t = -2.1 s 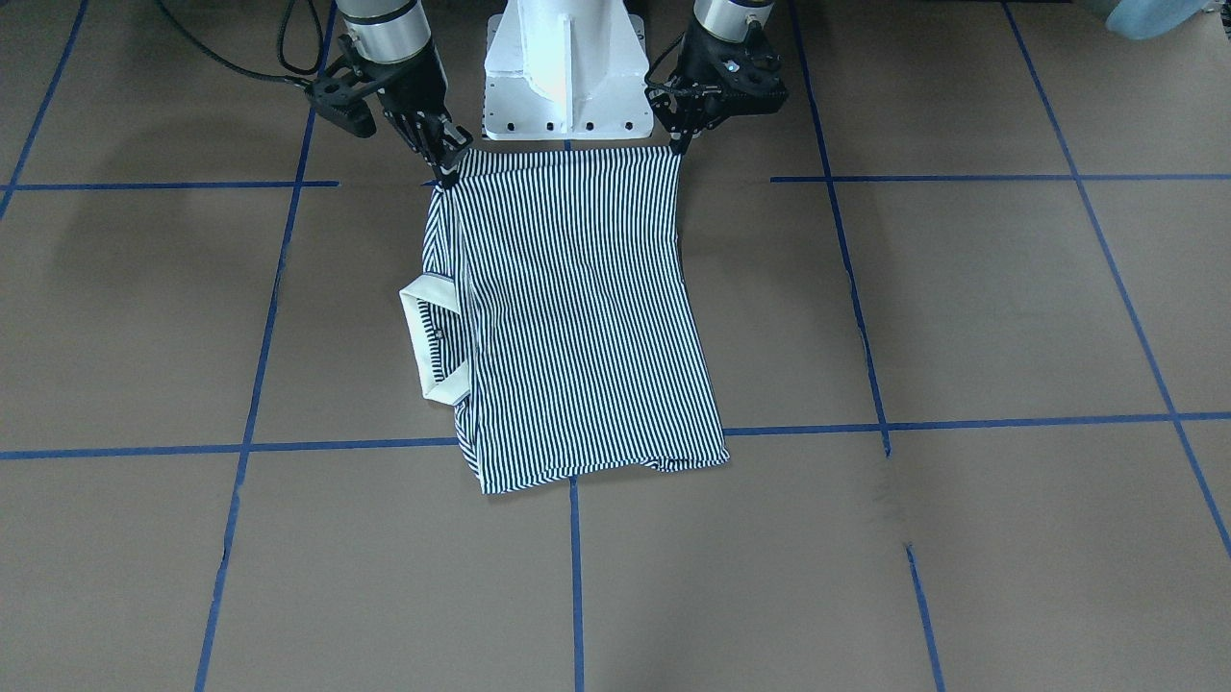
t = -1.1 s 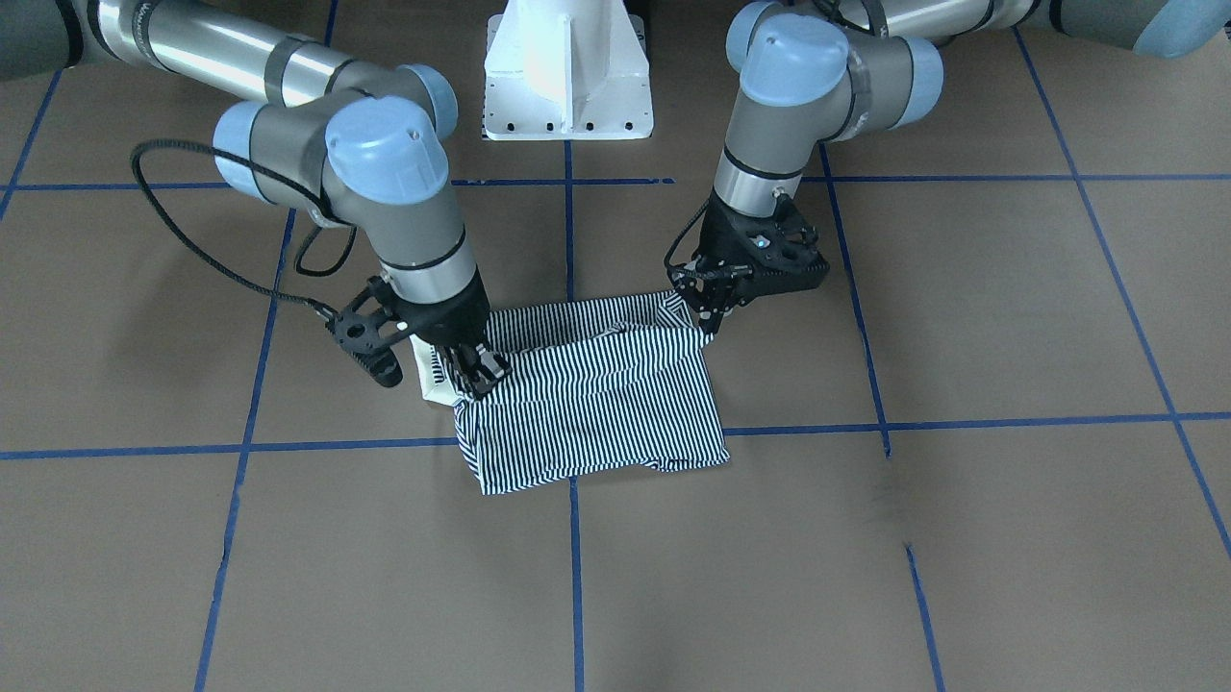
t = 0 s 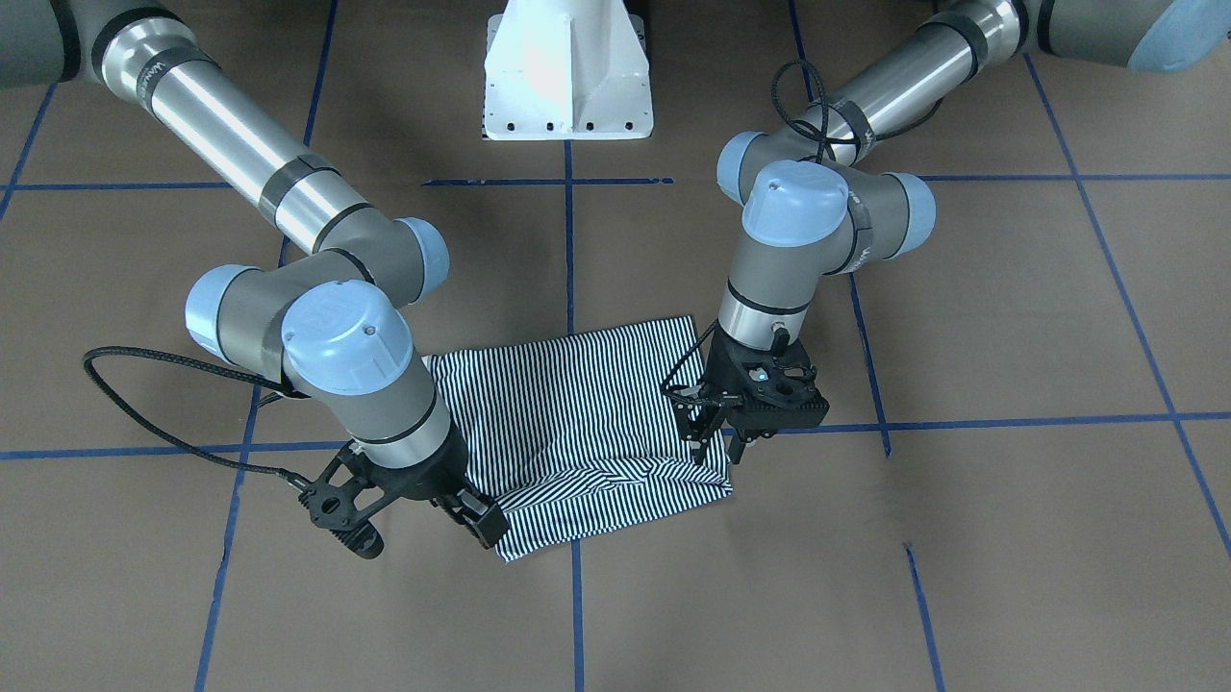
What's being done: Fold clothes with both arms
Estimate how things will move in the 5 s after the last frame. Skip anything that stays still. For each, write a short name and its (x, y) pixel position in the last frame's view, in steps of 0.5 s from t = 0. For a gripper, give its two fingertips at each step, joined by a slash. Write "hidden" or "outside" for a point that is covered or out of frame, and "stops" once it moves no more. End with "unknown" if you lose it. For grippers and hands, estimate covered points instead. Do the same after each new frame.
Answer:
robot's left gripper: (736, 464)/(698, 465) (663, 426)/(663, 426) (636, 436)/(636, 436) (668, 489)/(668, 489) (713, 531)/(713, 531) (819, 564)/(818, 564) (991, 545)/(987, 544) outside/(1204, 501) outside outside outside
robot's right gripper: (492, 540)/(449, 506) (532, 496)/(474, 461) (523, 465)/(512, 460) (511, 491)/(511, 491) (484, 527)/(484, 527) (344, 574)/(344, 574) (79, 570)/(53, 564) outside outside outside outside

